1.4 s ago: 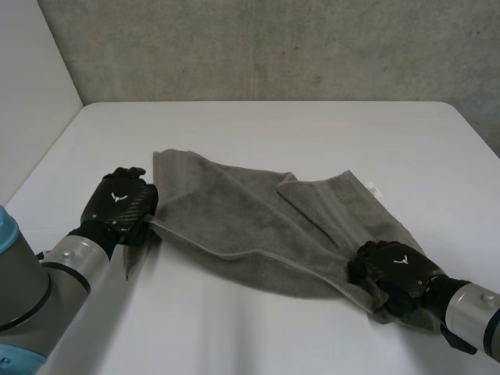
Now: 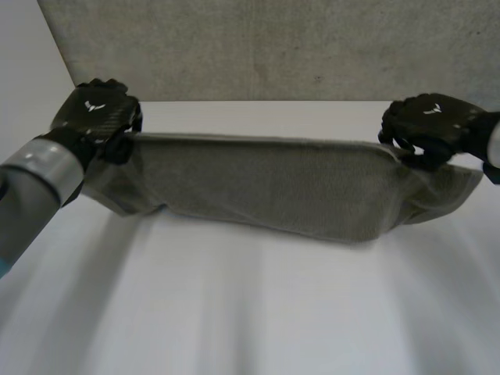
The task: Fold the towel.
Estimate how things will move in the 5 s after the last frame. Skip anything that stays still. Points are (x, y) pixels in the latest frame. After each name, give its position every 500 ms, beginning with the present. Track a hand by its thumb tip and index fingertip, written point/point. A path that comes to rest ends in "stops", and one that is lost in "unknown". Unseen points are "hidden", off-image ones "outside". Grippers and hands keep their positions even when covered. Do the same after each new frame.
gray towel: (275, 184) (267, 188) (258, 193) (251, 168) (245, 123) (243, 105) (258, 179) (270, 209) (271, 225) stops
left robot hand: (125, 145)/(136, 133) (133, 177)/(144, 164) (141, 208)/(152, 196) (137, 181)/(147, 167) (124, 114)/(134, 99) (119, 87)/(128, 72) (137, 198)/(147, 186) (140, 209)/(150, 197) (154, 224)/(165, 211) (154, 224)/(165, 211) (151, 233)/(161, 216)
right robot hand: (403, 160)/(385, 143) (408, 171)/(390, 156) (412, 182)/(395, 170) (409, 148)/(392, 136) (400, 84)/(384, 70) (397, 60)/(381, 45) (415, 173)/(399, 161) (423, 196)/(405, 182) (397, 237)/(374, 210) (410, 240)/(381, 211) (422, 234)/(402, 210)

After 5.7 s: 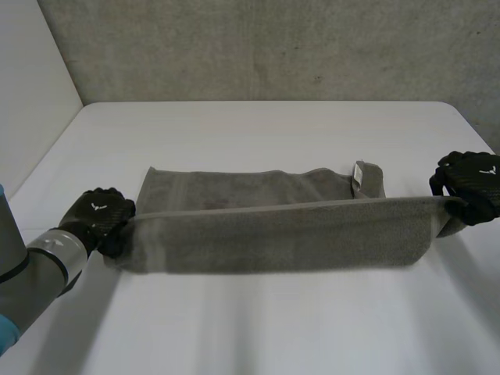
gray towel: (281, 223) (269, 175) (262, 68) (283, 198) (273, 236) (270, 245) (270, 233) (269, 226) (266, 236) (262, 247) (261, 252)
left robot hand: (120, 242)/(129, 221) (67, 130)/(76, 110) outside (81, 152)/(89, 140) (97, 171)/(105, 159) (123, 207)/(130, 195) (108, 196)/(118, 181) (96, 190)/(108, 173) (101, 207)/(111, 189) (107, 223)/(114, 205) (111, 240)/(123, 202)
right robot hand: (448, 207)/(437, 195) (476, 139)/(462, 127) outside (480, 146)/(470, 135) (466, 159)/(455, 149) (407, 201)/(393, 192) (416, 182)/(403, 171) (421, 169)/(409, 157) (407, 183)/(394, 170) (394, 196)/(379, 183) (403, 206)/(377, 170)

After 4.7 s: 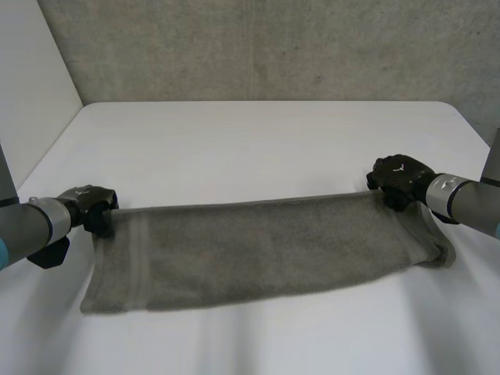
gray towel: (261, 252) (261, 252) (261, 252) (269, 253) (278, 254) (284, 255) (284, 255) (284, 254) (283, 253) (278, 256) (262, 257)
left robot hand: (109, 230)/(115, 211) (113, 247)/(129, 196) (131, 259)/(151, 196) (135, 259)/(154, 195) (135, 257)/(153, 192) (157, 258)/(172, 192) (214, 264)/(224, 197) (228, 261)/(230, 196) (203, 277)/(206, 209) (192, 273)/(199, 199) (170, 240)/(170, 167)
right robot hand: (388, 202)/(373, 188) (413, 209)/(380, 157) (430, 260)/(399, 215) (362, 271)/(334, 236) (272, 270)/(246, 243) (247, 274)/(221, 250) (318, 285)/(292, 258) (366, 294)/(338, 260) (374, 291)/(349, 261) (342, 283)/(321, 259) (272, 274)/(243, 250)

